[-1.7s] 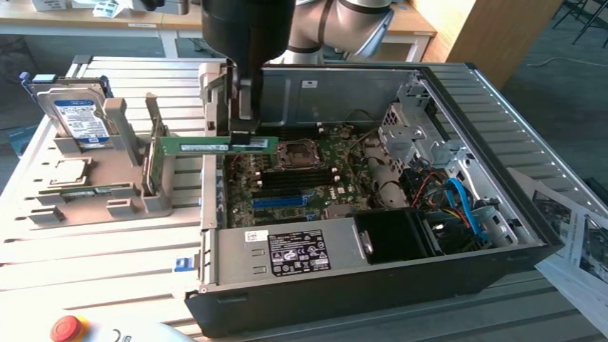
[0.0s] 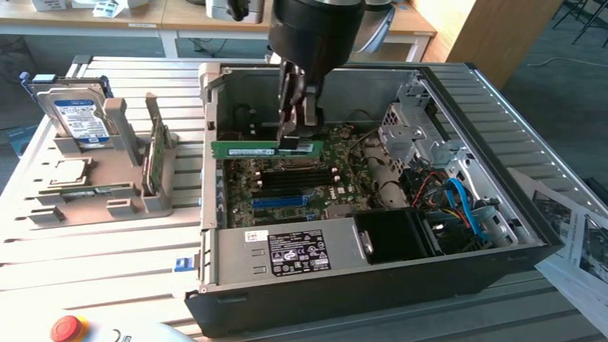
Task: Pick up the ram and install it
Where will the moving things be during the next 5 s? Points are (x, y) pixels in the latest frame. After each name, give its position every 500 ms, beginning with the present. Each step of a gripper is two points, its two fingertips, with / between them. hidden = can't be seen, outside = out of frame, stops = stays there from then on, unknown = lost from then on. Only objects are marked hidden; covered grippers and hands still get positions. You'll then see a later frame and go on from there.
green RAM stick: (267, 149) (279, 150) (291, 151) (302, 152) (307, 152) (307, 151) (307, 150) (306, 142) (304, 134) (302, 126) (301, 117)
gripper: (282, 146)/(282, 148) (296, 148)/(296, 149) (309, 149)/(310, 151) (322, 151)/(322, 152) (325, 151)/(326, 152) (326, 151)/(326, 152) (325, 148)/(325, 149) (323, 139)/(323, 140) (321, 130)/(321, 132) (319, 122)/(319, 123) (318, 115)/(318, 116)

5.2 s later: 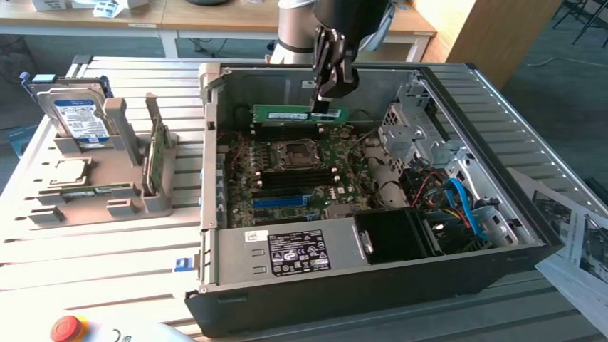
green RAM stick: (300, 114) (300, 110) (299, 105) (299, 104) (299, 103) (299, 102) stops
gripper: (317, 112)/(317, 113) (316, 106)/(316, 107) (315, 101)/(315, 102) (314, 98)/(314, 99) (314, 98)/(314, 98) (314, 98)/(314, 98) stops

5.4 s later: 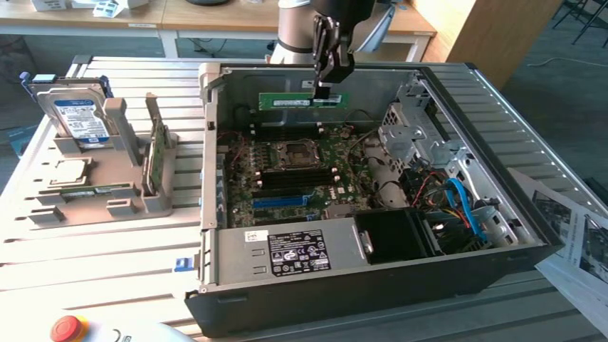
green RAM stick: (304, 102) (305, 102) (306, 102) (306, 102) (306, 104) (305, 109) (305, 113) (304, 117) (303, 121) (302, 124) (302, 127)
gripper: (318, 96)/(319, 97) (321, 97)/(321, 98) (321, 97)/(321, 97) (321, 97)/(321, 97) (320, 98)/(321, 99) (319, 103)/(320, 104) (319, 108)/(319, 109) (318, 113)/(318, 113) (317, 117)/(317, 118) (316, 121)/(316, 122) (315, 124)/(315, 125)

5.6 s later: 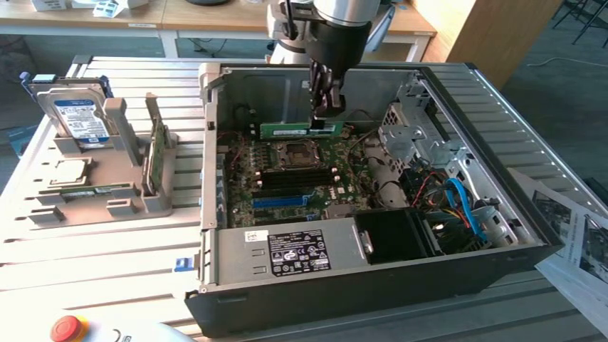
green RAM stick: (301, 130) (301, 133) (300, 136) (299, 139) (298, 142) (298, 144) stops
gripper: (314, 127)/(314, 128) (314, 129)/(314, 130) (313, 132)/(313, 133) (312, 135)/(312, 136) (311, 138)/(311, 139) (310, 141)/(310, 142) (309, 143)/(309, 144) stops

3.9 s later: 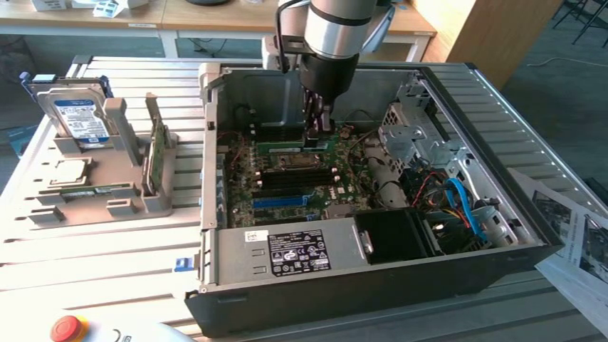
green RAM stick: (295, 148) (296, 148) (298, 149) (301, 149) (301, 149) (301, 151) (301, 152) (301, 155) (301, 157) (300, 160) (300, 162)
gripper: (308, 145)/(308, 146) (308, 145)/(308, 146) (311, 146)/(311, 146) (314, 146)/(314, 147) (314, 146)/(314, 147) (314, 147)/(314, 148) (314, 149)/(314, 150) (313, 151)/(313, 152) (313, 153)/(313, 154) (312, 156)/(313, 157) (312, 159)/(312, 160)

